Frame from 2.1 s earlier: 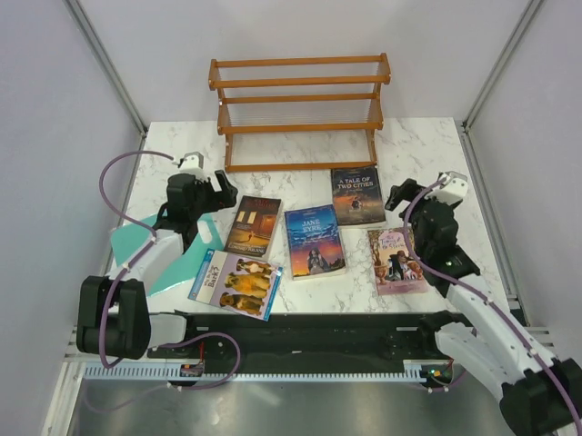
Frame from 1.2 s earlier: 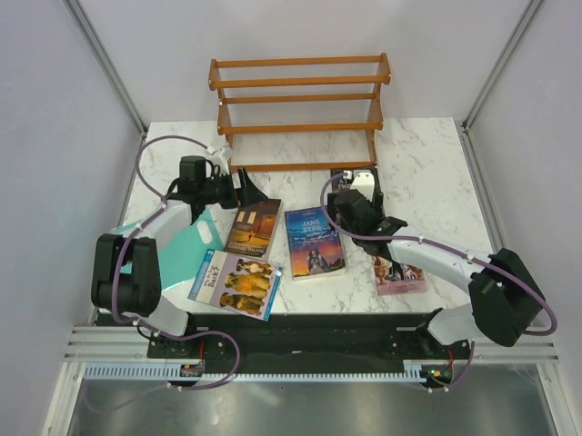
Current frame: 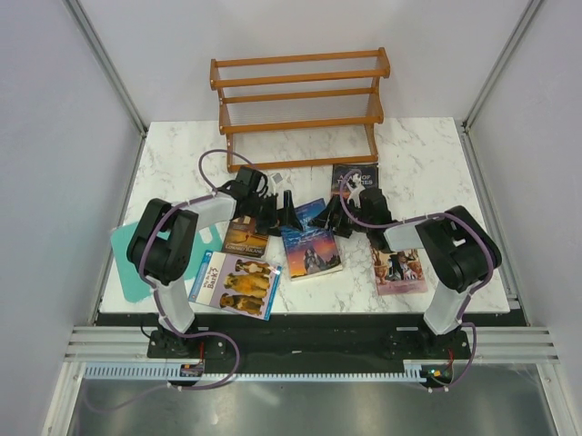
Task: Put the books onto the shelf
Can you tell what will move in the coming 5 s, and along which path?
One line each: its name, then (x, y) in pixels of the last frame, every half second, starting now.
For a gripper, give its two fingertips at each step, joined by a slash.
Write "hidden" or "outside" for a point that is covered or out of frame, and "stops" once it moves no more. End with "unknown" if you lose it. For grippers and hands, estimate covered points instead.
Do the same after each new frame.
blue Jane Eyre book: (309, 239) (305, 235) (302, 228) (302, 217) (303, 206) (306, 194) (312, 180) (314, 173) (310, 176) (310, 179) (302, 161)
robot's left gripper: (283, 234)/(303, 230) (280, 235)/(302, 231) (266, 214)/(291, 215) (282, 204)/(301, 205) (301, 207)/(305, 207) (306, 184)/(309, 184) (316, 175)/(317, 175) (317, 174)/(318, 173) (308, 181)/(315, 178) (242, 156)/(262, 154) (237, 177)/(259, 177)
robot's right gripper: (308, 224)/(320, 229) (307, 229)/(311, 231) (307, 207)/(310, 208) (304, 192)/(305, 194) (311, 195)/(321, 199) (331, 212)/(345, 217) (329, 209)/(341, 215) (328, 203)/(331, 207) (327, 206)/(329, 208) (320, 194)/(323, 196) (313, 175)/(316, 177)

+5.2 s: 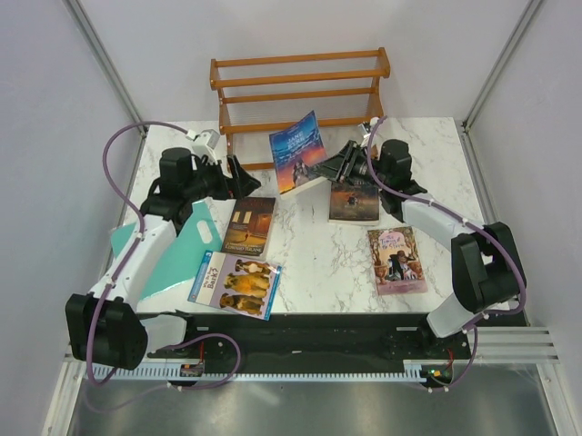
blue Jane Eyre book: (300, 155) (310, 145) (313, 131) (315, 118) (319, 109) (325, 107) stops
robot's left gripper: (236, 182)/(259, 182) (235, 189)/(258, 190) (234, 192)/(257, 193) (234, 195)/(257, 197) (234, 196)/(257, 198) (235, 199)/(258, 201) (237, 203)/(259, 205) (238, 204)/(260, 206) (241, 208)/(261, 209) (244, 209)/(264, 210) (301, 203)/(319, 200)
robot's right gripper: (312, 169)/(315, 171) (320, 155)/(322, 158) (319, 142)/(321, 145) (326, 121)/(328, 124) (331, 124)/(332, 128) (337, 119)/(336, 123) (341, 112)/(340, 116) (340, 114)/(341, 121) (344, 117)/(347, 133) (351, 144)/(361, 159) (364, 195)/(385, 208)

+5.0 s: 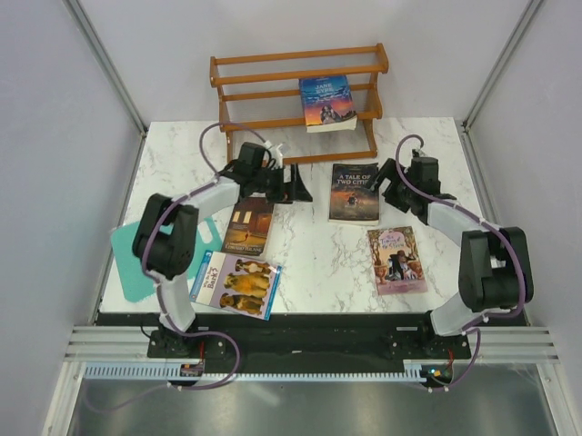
dark Tale of Two Cities book: (355, 193) (354, 192) (347, 192) (339, 195) (340, 195) (340, 188) (332, 188) (322, 208) (314, 219) stops
robot's left gripper: (293, 202)/(312, 200) (329, 210)/(345, 205) (322, 216)/(338, 211) (315, 207)/(327, 201) (324, 203)/(325, 202) (325, 192)/(326, 190) (320, 182)/(320, 180) (304, 214)/(306, 212) (296, 225)/(299, 224) (296, 227)/(298, 225) (295, 227)/(307, 222)
robot's right gripper: (365, 186)/(385, 199) (359, 199)/(374, 211) (357, 205)/(359, 207) (350, 206)/(351, 208) (344, 208)/(353, 219) (351, 209)/(360, 224) (350, 214)/(350, 233) (354, 196)/(366, 207) (352, 222)/(376, 230) (323, 225)/(345, 231) (322, 224)/(326, 225)

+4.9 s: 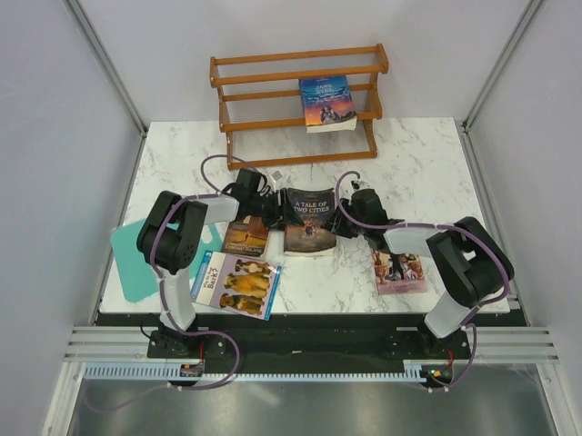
dark Tale of Two Cities book: (310, 222) (321, 205) (331, 189) (336, 178) (336, 171) (332, 167) (325, 163) (324, 154) (317, 149) (310, 125) (316, 127)
robot's left gripper: (294, 229)/(304, 225) (306, 221)/(311, 218) (324, 207)/(326, 205) (330, 170)/(331, 169) (330, 172)/(330, 170) (330, 174)/(331, 172) (285, 167)/(295, 162) (261, 195)/(276, 193) (257, 200)/(273, 199) (255, 205)/(272, 204) (253, 205)/(270, 205)
robot's right gripper: (323, 227)/(328, 228) (322, 222)/(325, 224) (324, 213)/(346, 220) (349, 193)/(365, 202) (335, 194)/(346, 202) (331, 200)/(332, 201) (322, 191)/(325, 193) (320, 171)/(323, 173) (317, 173)/(319, 175) (312, 147)/(314, 149) (317, 145)/(319, 148)

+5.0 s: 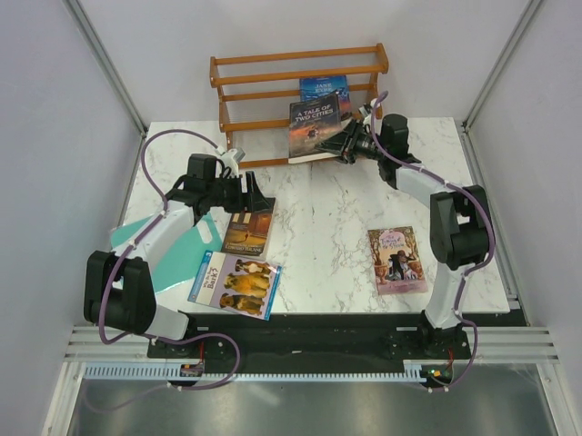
dark Tale of Two Cities book: (316, 128) (318, 116) (321, 105) stops
robot's left gripper: (253, 205)/(270, 205) (252, 206)/(270, 206) (252, 206)/(270, 206) (253, 206)/(270, 206) (253, 206)/(270, 206) (254, 206)/(271, 207) (254, 206)/(271, 207) (254, 206)/(271, 207) (254, 206)/(271, 207) (264, 177)/(280, 176) (285, 155)/(300, 151)
robot's right gripper: (317, 147)/(319, 150) (323, 120)/(323, 124) (323, 112)/(326, 125) (334, 116)/(339, 133) (336, 144)/(344, 160) (306, 139)/(306, 139) (322, 154)/(322, 154) (322, 143)/(322, 143) (330, 137)/(330, 137) (343, 144)/(359, 149) (356, 115)/(373, 123)

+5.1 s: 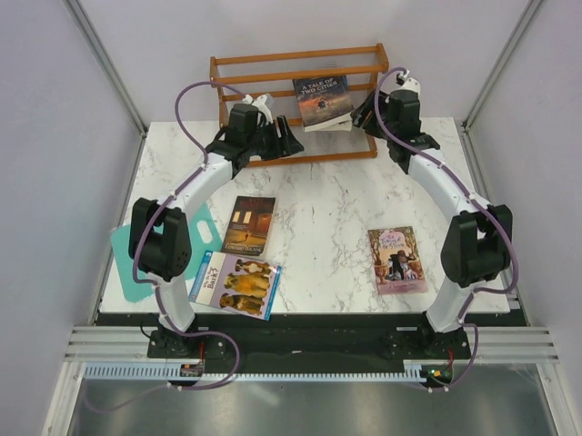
robot's left gripper: (287, 151)/(303, 148) (294, 139)/(310, 134) (295, 131)/(311, 125) (302, 123)/(318, 117) (305, 125)/(321, 119) (306, 129)/(323, 123) (291, 132)/(300, 130) (308, 146)/(308, 146) (313, 139)/(313, 139) (316, 135)/(316, 135) (315, 131)/(315, 131)
robot's right gripper: (354, 113)/(371, 121) (347, 111)/(363, 119) (344, 101)/(359, 109) (348, 108)/(350, 109) (351, 116)/(353, 117) (353, 121)/(355, 123) (354, 122)/(355, 123) (354, 122)/(356, 123) (354, 122)/(356, 123) (356, 121)/(357, 122) (355, 115)/(356, 117)

